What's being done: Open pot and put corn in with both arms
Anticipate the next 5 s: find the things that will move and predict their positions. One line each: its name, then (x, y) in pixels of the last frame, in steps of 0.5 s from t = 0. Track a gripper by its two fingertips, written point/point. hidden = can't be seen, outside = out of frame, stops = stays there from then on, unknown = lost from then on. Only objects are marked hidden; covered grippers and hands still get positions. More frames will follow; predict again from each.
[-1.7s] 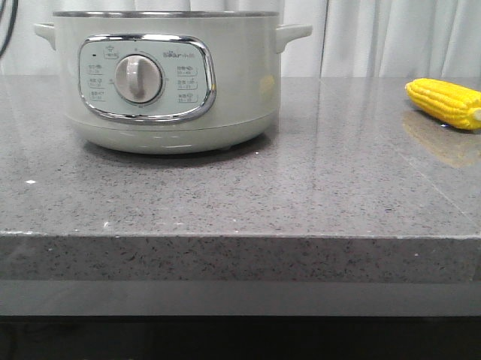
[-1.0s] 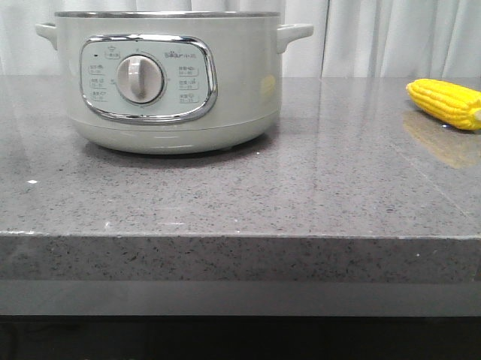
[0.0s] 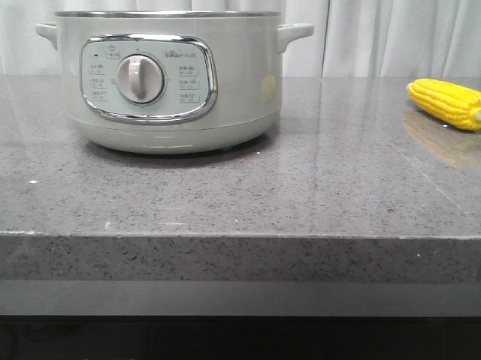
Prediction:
yellow corn cob: (447, 104) (447, 104) (447, 104) (447, 103) (449, 40) hidden hidden (188, 4) hidden hidden hidden
robot's right gripper: outside (448, 62)/outside (431, 97)/(477, 100) (440, 103)/(473, 105) (446, 43)/(479, 44) outside outside (184, 4)/(215, 8) (188, 23)/(223, 25) outside outside

